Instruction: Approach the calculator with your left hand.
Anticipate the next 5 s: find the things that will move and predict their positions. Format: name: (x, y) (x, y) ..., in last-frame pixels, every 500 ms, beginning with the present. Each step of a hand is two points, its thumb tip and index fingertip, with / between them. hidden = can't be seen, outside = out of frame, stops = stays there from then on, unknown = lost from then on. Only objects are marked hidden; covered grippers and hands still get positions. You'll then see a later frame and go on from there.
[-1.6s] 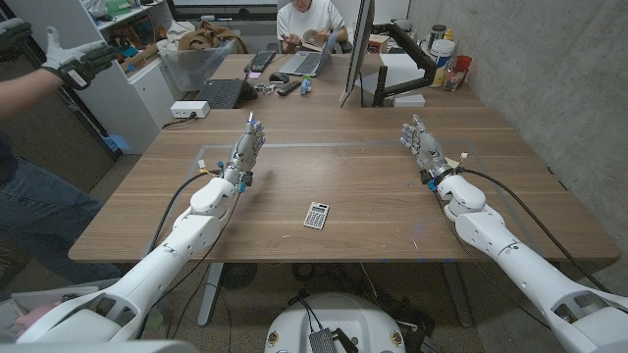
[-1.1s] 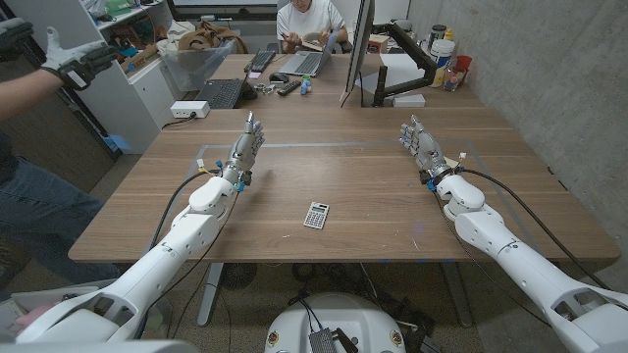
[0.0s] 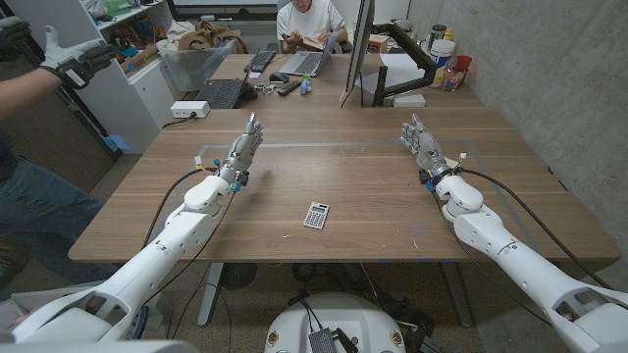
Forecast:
left robot hand: (258, 123)/(253, 113) (259, 121)/(256, 112) (260, 120)/(259, 112) (261, 120)/(262, 112) (262, 121)/(263, 114) (265, 121)/(265, 114) (270, 119)/(266, 112) (275, 118)/(270, 111) (280, 119)/(274, 110) (288, 121)/(281, 110) (297, 124)/(289, 110)

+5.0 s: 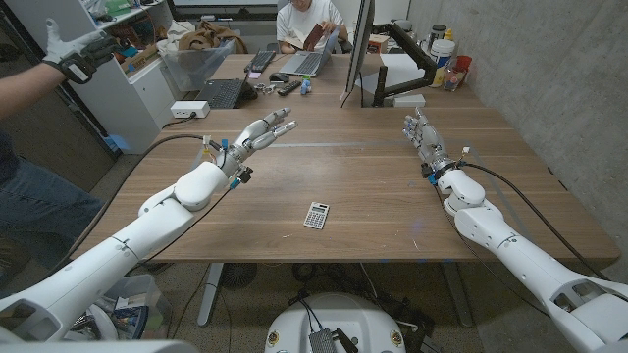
left robot hand: (297, 124)/(289, 110) (301, 129)/(294, 112) (305, 134)/(298, 114) (310, 139)/(303, 116) (315, 142)/(309, 118) (319, 147)/(314, 121) (324, 153)/(320, 126) (328, 161)/(325, 133) (329, 169)/(327, 141) (331, 176)/(329, 148) (332, 184)/(331, 155)

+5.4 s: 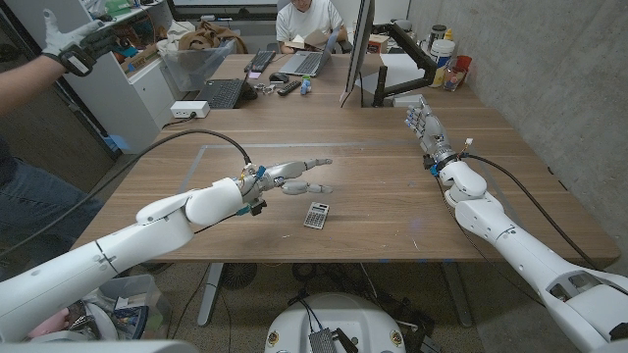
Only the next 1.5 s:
left robot hand: (332, 190)/(332, 161) (328, 199)/(329, 170) (324, 206)/(325, 176) (326, 210)/(327, 181)

